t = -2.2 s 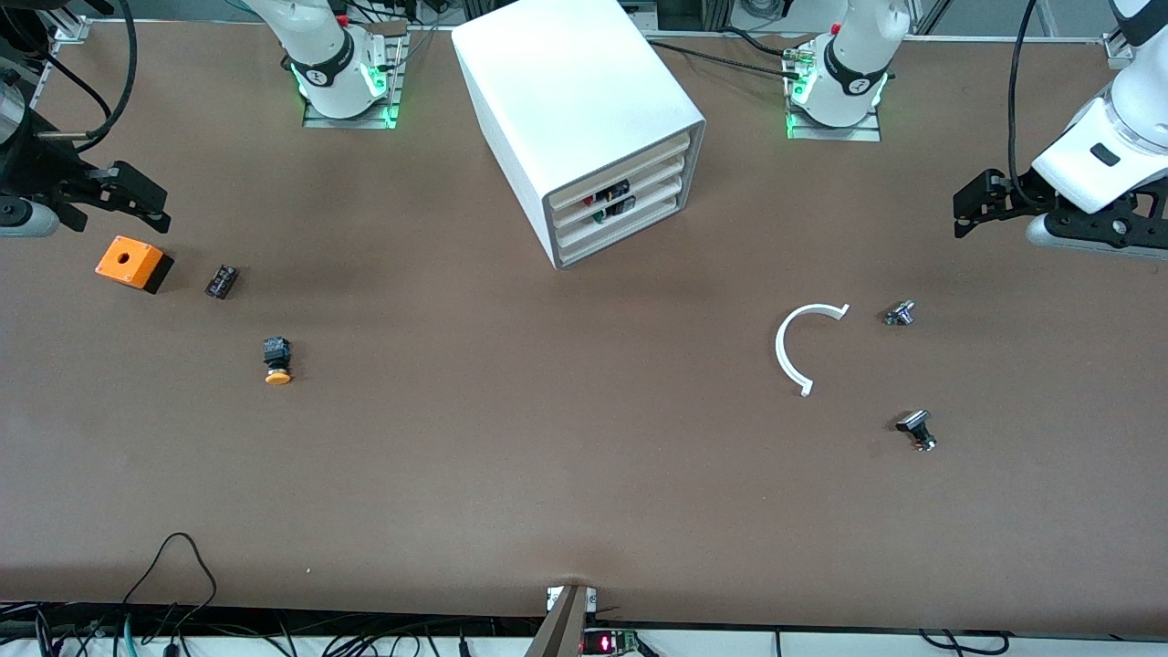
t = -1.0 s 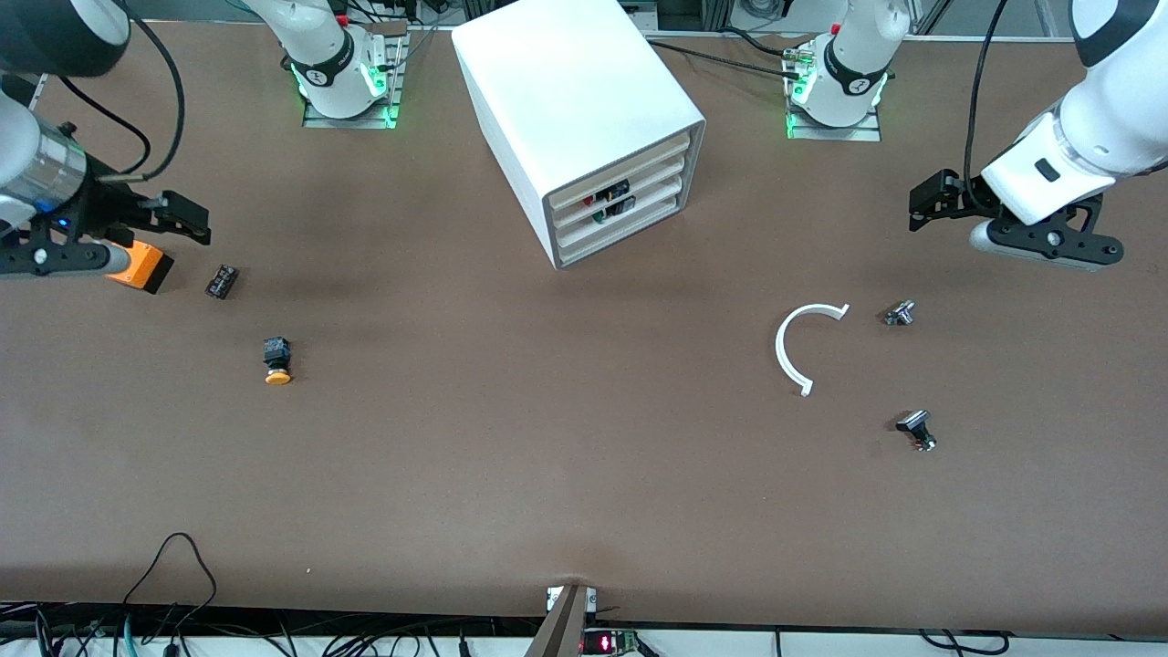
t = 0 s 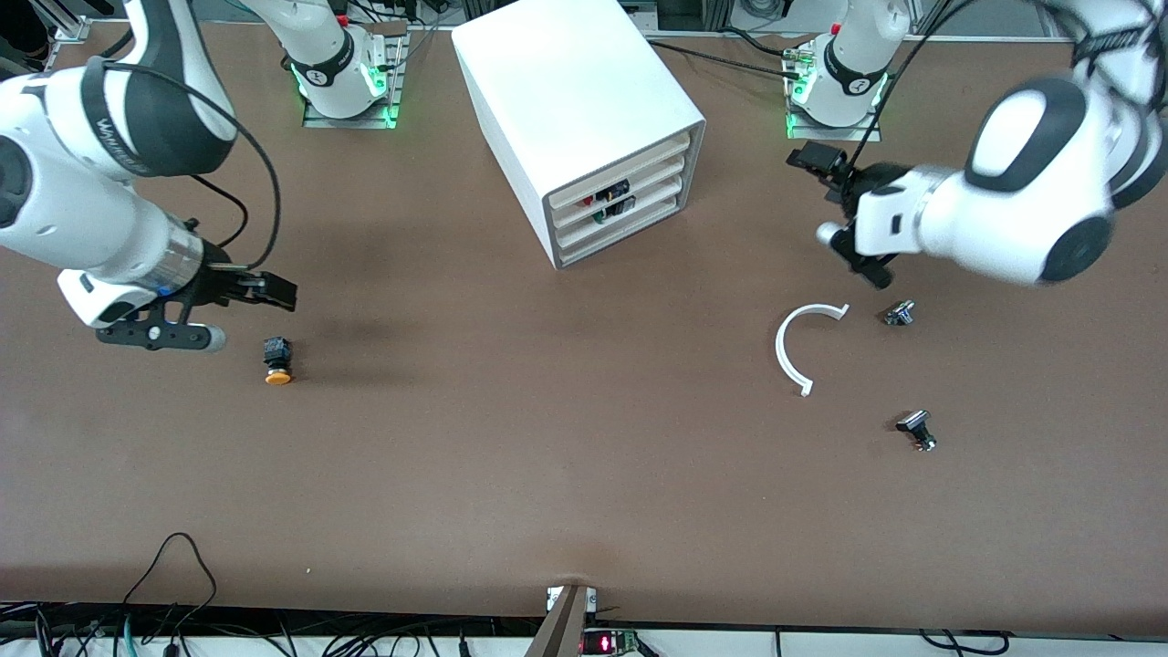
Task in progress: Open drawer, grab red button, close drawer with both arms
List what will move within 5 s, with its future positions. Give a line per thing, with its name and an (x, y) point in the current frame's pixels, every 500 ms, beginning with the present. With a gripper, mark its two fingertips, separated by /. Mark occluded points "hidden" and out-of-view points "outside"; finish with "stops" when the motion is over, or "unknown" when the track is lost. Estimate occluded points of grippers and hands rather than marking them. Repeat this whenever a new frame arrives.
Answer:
red push button: (606, 192) (606, 192) (606, 192) (606, 192) (606, 192) (606, 192) (607, 193) (621, 217) (656, 278) stops
white drawer: (591, 144) (591, 144) (591, 144) (591, 144) (591, 144) (591, 144) (592, 145) (606, 169) (639, 227) stops
robot's left gripper: (791, 159)/(825, 192) (748, 193)/(768, 231) (679, 188)/(699, 225) (661, 180)/(679, 216) (652, 175)/(671, 210) (643, 181)/(655, 204) (644, 183)/(646, 189) (661, 211)/(663, 216) (698, 273)/(700, 278) (699, 267)/(708, 292) (746, 246)/(775, 285)
robot's right gripper: (230, 301)/(291, 306) (293, 292)/(352, 305) (351, 284)/(408, 303) (397, 281)/(451, 302) (412, 281)/(465, 300) (449, 276)/(501, 297) (489, 302)/(539, 324) (528, 308)/(571, 339) (577, 312)/(612, 349) (619, 282)/(655, 319) (633, 271)/(666, 309)

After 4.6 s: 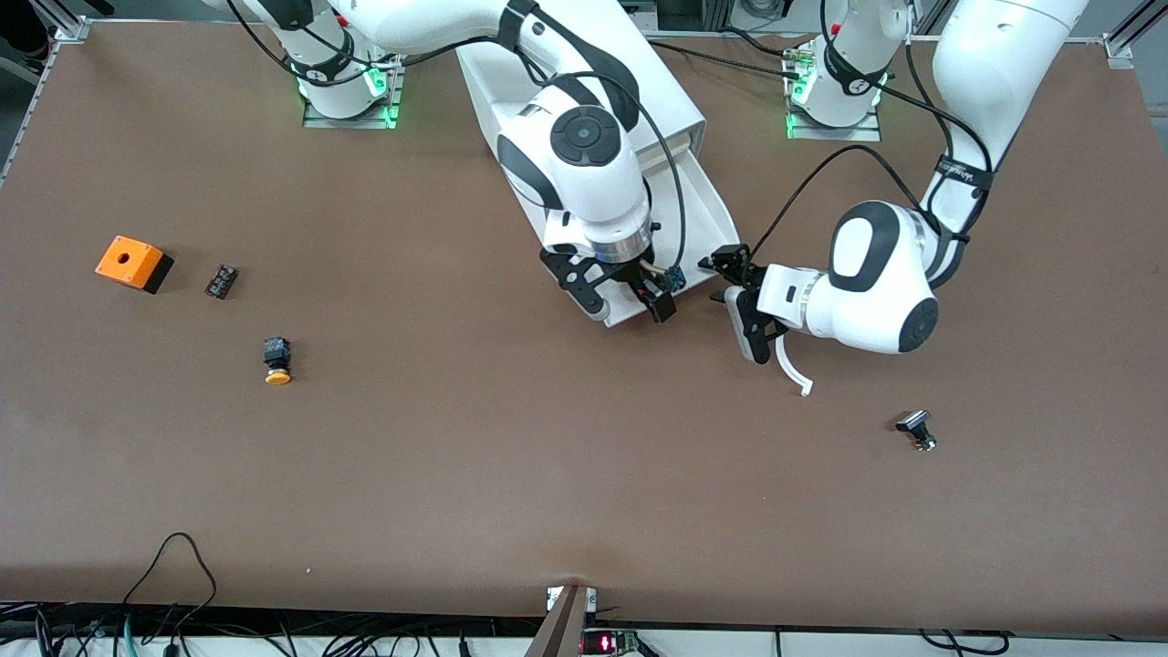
red push button: (661, 285) (661, 285) (659, 285) (650, 290) (622, 306) (544, 331) (446, 362) (355, 392) (322, 387) stops
white drawer: (644, 234) (644, 234) (644, 234) (644, 234) (644, 234) (644, 234) (644, 234) (639, 225) (620, 190) (600, 158) (592, 146)
robot's left gripper: (701, 263)/(712, 292) (753, 247)/(785, 285) (802, 248)/(855, 269) (860, 275)/(927, 283) (850, 309)/(911, 309) (780, 343)/(827, 333) (702, 343)/(741, 326) (663, 305)/(700, 288) (638, 262)/(678, 247) (619, 231)/(657, 214) (614, 217)/(651, 200)
robot's right gripper: (623, 279)/(658, 316) (635, 271)/(667, 308) (645, 276)/(666, 300) (648, 282)/(662, 298) (615, 301)/(630, 319) (539, 312)/(561, 327) (432, 362)/(458, 366) (336, 404)/(360, 401) (312, 392)/(333, 387) (291, 406)/(337, 394) (245, 409)/(301, 396)

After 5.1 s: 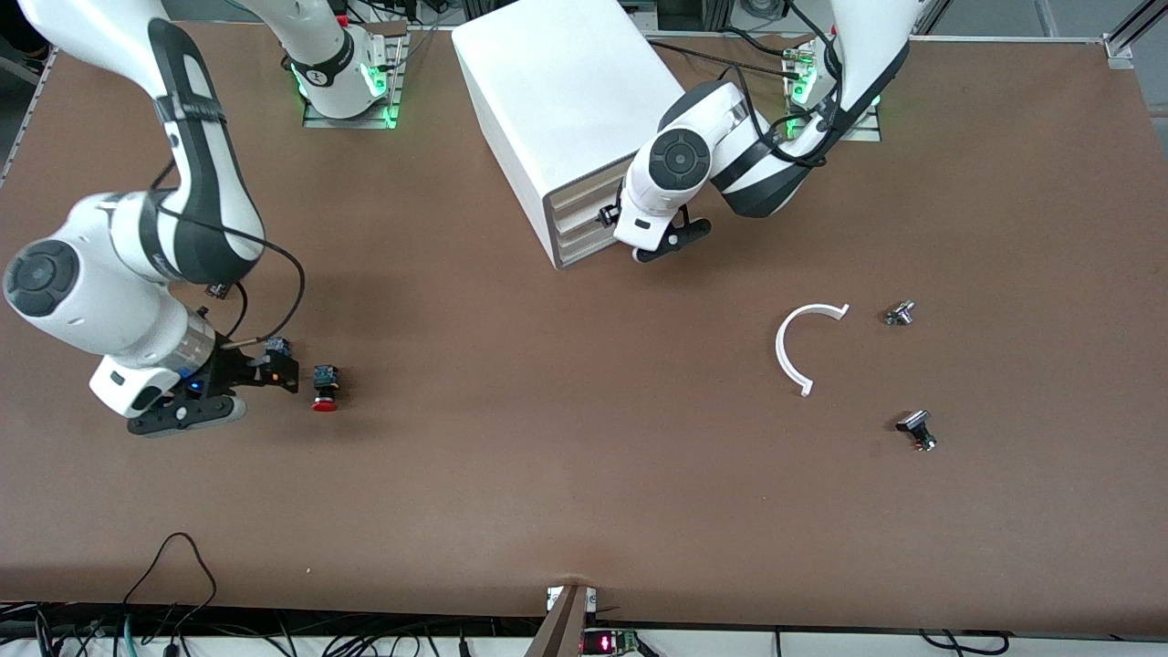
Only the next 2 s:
robot's left gripper: (613, 216)/(651, 199) (616, 215)/(654, 196) (699, 236)/(748, 216) (799, 236)/(866, 221) (925, 232)/(1002, 235)
robot's right gripper: (236, 400)/(293, 389) (193, 343)/(256, 335) (180, 267)/(251, 264) (143, 230)/(216, 233) (140, 226)/(211, 230)

